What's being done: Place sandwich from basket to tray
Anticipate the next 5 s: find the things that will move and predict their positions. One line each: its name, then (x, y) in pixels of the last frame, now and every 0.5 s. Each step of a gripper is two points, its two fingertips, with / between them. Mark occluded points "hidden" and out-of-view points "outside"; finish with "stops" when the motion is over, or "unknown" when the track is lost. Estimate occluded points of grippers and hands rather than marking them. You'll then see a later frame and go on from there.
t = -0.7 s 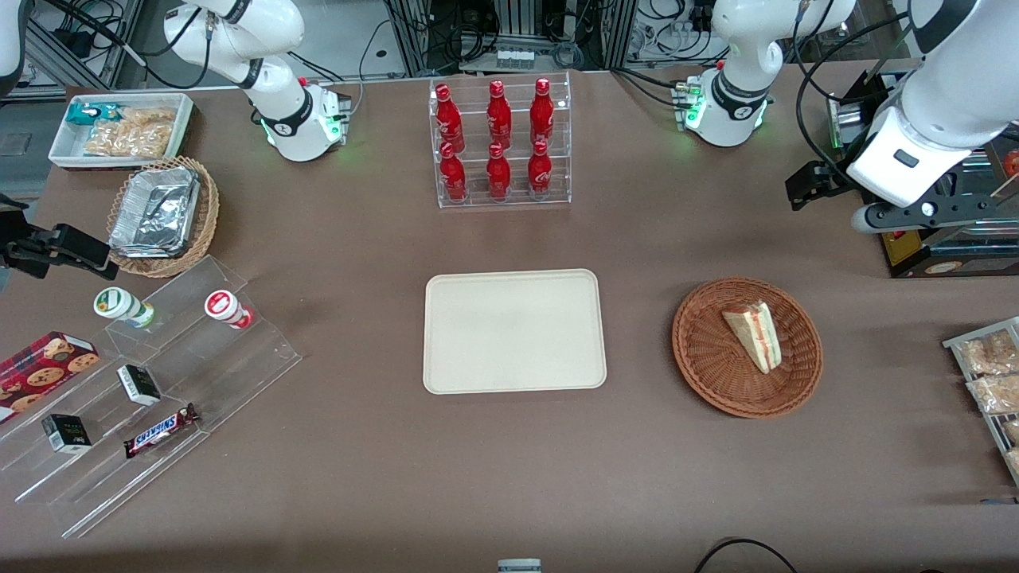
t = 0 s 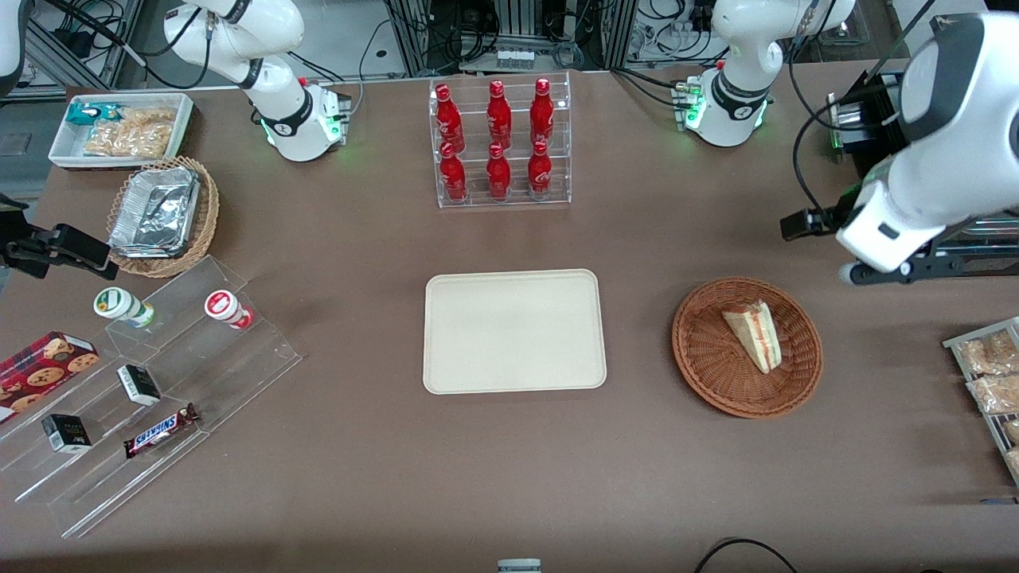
triangular sandwich: (755, 336) (755, 336) (755, 336) (754, 337) (742, 339) (674, 337) (569, 329) (519, 324) stops
gripper: (789, 234)/(849, 227) (763, 298)/(809, 286) (744, 319)/(780, 293) (730, 333)/(762, 308) (739, 328)/(749, 320) (667, 315)/(674, 311) (552, 303)/(559, 302) (514, 304)/(524, 302) (502, 314)/(541, 307) (549, 331)/(596, 318) (645, 336)/(694, 318)

